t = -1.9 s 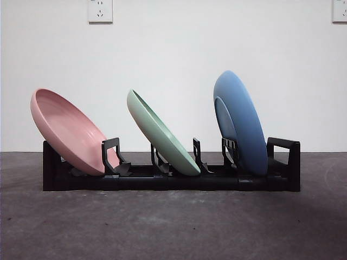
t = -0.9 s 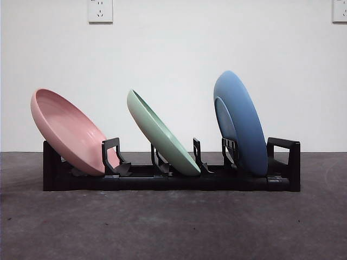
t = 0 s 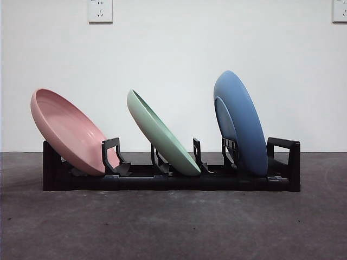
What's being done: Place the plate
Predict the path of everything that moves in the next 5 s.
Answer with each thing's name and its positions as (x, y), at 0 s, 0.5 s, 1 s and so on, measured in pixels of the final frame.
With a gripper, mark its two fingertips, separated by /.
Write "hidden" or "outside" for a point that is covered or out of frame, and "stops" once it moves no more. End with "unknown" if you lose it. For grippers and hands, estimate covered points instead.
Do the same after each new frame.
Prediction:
blue plate: (241, 123) (241, 123) (239, 112) (239, 55) (250, 6) (282, 44) (177, 127) (161, 186) (164, 203) (166, 210) (166, 210)
right gripper: outside (236, 57)/(257, 71) (225, 62)/(239, 65) (217, 8)/(226, 4) outside outside (188, 138)/(196, 129) (170, 205)/(178, 196) (170, 195)/(180, 182) (207, 76)/(219, 75) outside

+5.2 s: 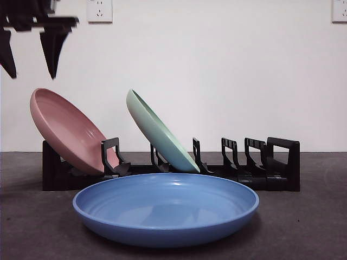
pink plate: (74, 133) (73, 132) (72, 131) (64, 86) (50, 47) (34, 45) (48, 105) (86, 142) (142, 183) (161, 197) (165, 198)
left gripper: (14, 78)/(53, 79) (22, 95)/(51, 97) (33, 97)/(46, 99) (26, 55)/(33, 57) (3, 12)/(10, 13) outside outside (5, 138)/(16, 130) (57, 171)/(69, 165) (47, 150)/(77, 135) (18, 110)/(66, 84)

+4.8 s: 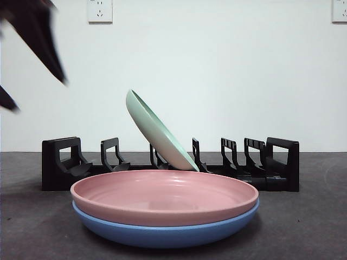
green plate: (162, 134) (162, 134) (162, 134) (162, 134) (162, 134) (150, 48) (164, 7) (179, 49) (180, 96) (170, 141) (158, 165)
right gripper: outside outside (132, 48)/(153, 67) (119, 76)/(141, 92) (123, 99)/(136, 100) outside outside outside outside (147, 124)/(157, 115) (129, 159)/(137, 150)

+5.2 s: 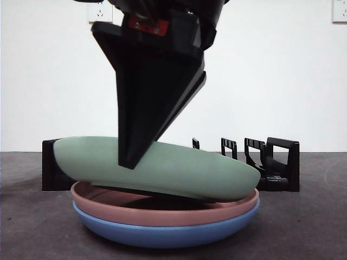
green plate: (157, 170) (165, 188) stops
right gripper: (126, 167)/(134, 159) (96, 122)/(120, 118) (275, 86)/(293, 85) (328, 85)/(333, 86) (323, 80)/(327, 82) (322, 80)/(327, 81) (322, 78)/(328, 80) (342, 53)/(346, 55) outside outside outside

